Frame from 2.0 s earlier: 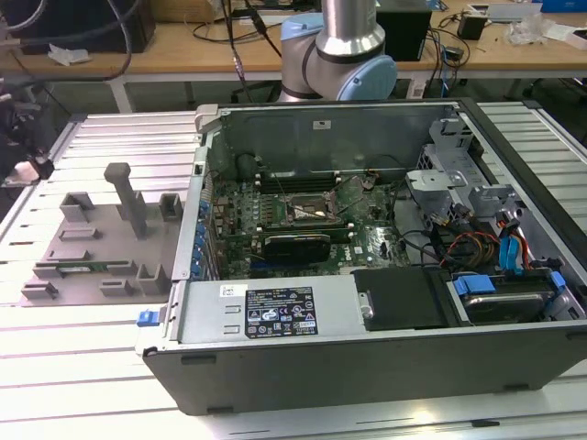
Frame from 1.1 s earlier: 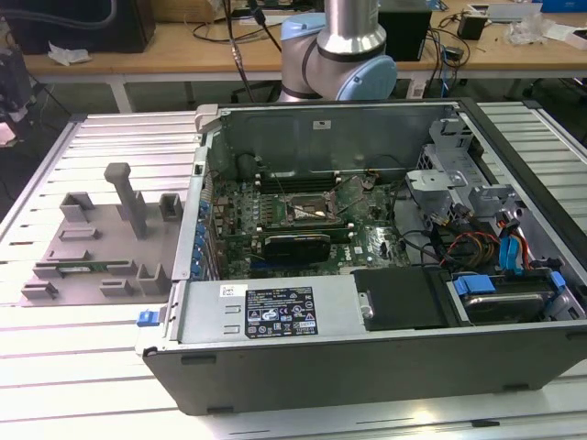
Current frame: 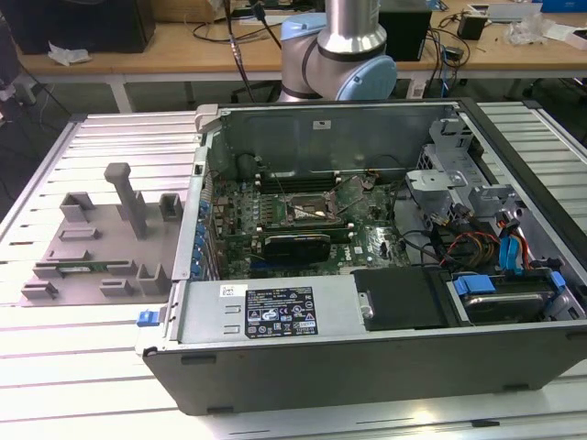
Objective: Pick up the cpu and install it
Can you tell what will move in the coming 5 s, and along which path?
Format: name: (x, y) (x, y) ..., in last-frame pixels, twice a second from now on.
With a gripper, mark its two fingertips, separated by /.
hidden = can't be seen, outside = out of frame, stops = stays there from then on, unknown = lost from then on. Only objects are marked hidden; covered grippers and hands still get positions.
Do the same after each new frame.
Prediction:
square silver CPU chip: (0, 117) (3, 116) (8, 115) (16, 115) (25, 115) (35, 115) (45, 115) (57, 114) (68, 113) (78, 113) (85, 113)
gripper: (11, 114)/outside (21, 114)/outside (34, 113)/outside (44, 113)/(4, 114) (51, 113)/(12, 114) (63, 113)/(24, 114) (75, 113)/(36, 114) (86, 113)/(47, 113) (94, 113)/(55, 113) (105, 112)/(66, 113) (111, 112)/(72, 113)

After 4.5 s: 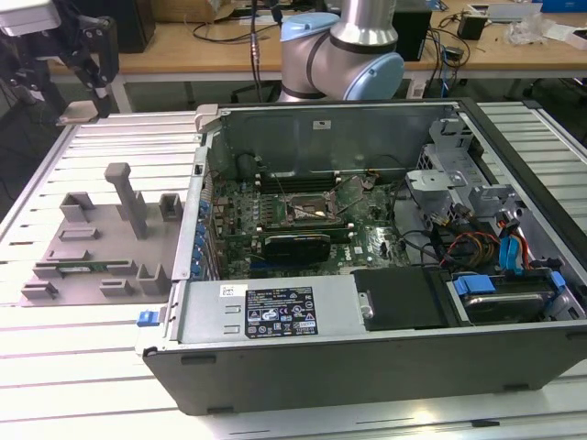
square silver CPU chip: (78, 113) (85, 113) (92, 112) (99, 112) (105, 112) (115, 112) (128, 111) (140, 111) (152, 110) (167, 110) (183, 109)
gripper: (105, 112)/(66, 113) (111, 112)/(72, 113) (117, 112)/(78, 113) (122, 112)/(83, 113) (130, 112)/(91, 113) (143, 112)/(104, 113) (154, 112)/(115, 113) (165, 112)/(126, 113) (177, 112)/(138, 113) (196, 112)/(158, 113) (212, 112)/(173, 113)

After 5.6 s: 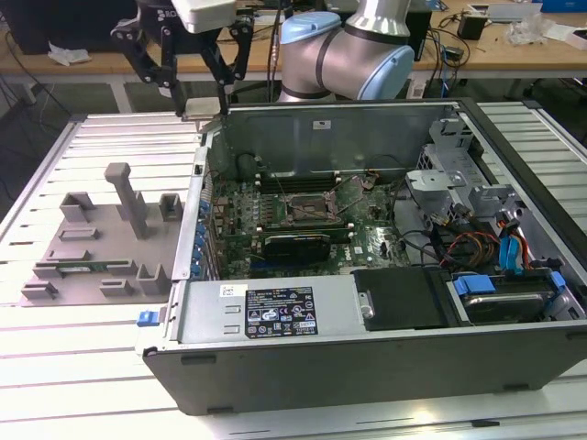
square silver CPU chip: (202, 109) (215, 108) (228, 108) (240, 107) (253, 107) (267, 107) (280, 107) (288, 112) (294, 115) (296, 116) (299, 121)
gripper: (226, 112)/(188, 113) (239, 112)/(201, 113) (250, 112)/(212, 112) (262, 112)/(224, 112) (278, 112)/(240, 112) (296, 111)/(259, 112) (302, 112)/(265, 112) (311, 117)/(274, 117) (315, 121)/(278, 121) (317, 122)/(280, 122) (321, 122)/(284, 123)

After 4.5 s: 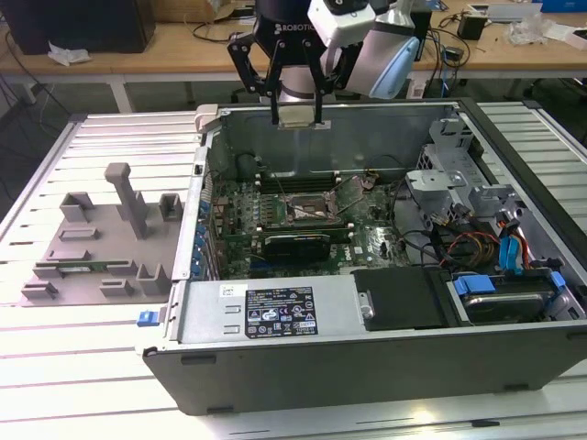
square silver CPU chip: (296, 116) (299, 121) (302, 126) (305, 130) (306, 135) (307, 141) (307, 147) (307, 153) (307, 159) (308, 163) (308, 166)
gripper: (317, 122)/(280, 122) (321, 122)/(284, 123) (324, 126)/(288, 126) (326, 132)/(291, 132) (326, 141)/(291, 142) (325, 150)/(291, 150) (324, 155)/(291, 156) (324, 159)/(291, 160) (325, 164)/(292, 165) (325, 168)/(293, 169) (326, 172)/(293, 172)

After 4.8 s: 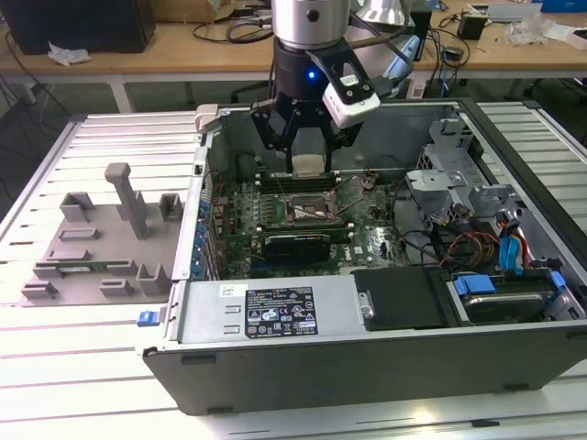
square silver CPU chip: (308, 165) (307, 168) (307, 171) (306, 174) (305, 177) stops
gripper: (326, 170)/(293, 171) (325, 175)/(293, 175) (325, 180)/(293, 181) (323, 182)/(293, 182) stops

